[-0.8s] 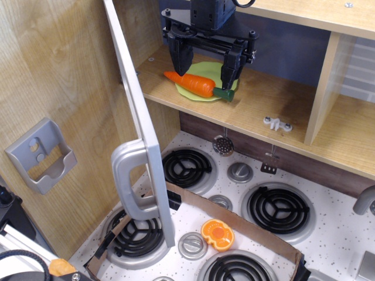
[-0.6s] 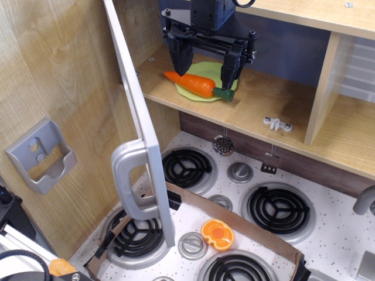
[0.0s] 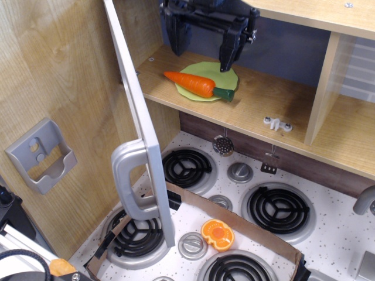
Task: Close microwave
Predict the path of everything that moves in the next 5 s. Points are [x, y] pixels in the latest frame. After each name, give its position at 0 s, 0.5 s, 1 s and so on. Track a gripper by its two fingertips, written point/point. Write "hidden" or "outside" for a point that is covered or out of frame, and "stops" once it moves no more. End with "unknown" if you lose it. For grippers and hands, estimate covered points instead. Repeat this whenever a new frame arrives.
grey microwave door: [138, 122] [138, 122] [138, 122] [138, 122] [153, 114] [172, 104] [191, 95] [206, 82] [213, 73] [216, 68] [216, 68]
black robot gripper: [178, 56]/[224, 71] [148, 14]/[199, 35] [99, 12]/[156, 33] [56, 45]/[114, 68] [77, 60]/[133, 81] [114, 65]/[167, 83] [150, 71]/[200, 86] [185, 68]/[235, 79] [212, 59]/[260, 65] [212, 49]/[263, 50] [204, 63]/[257, 70]

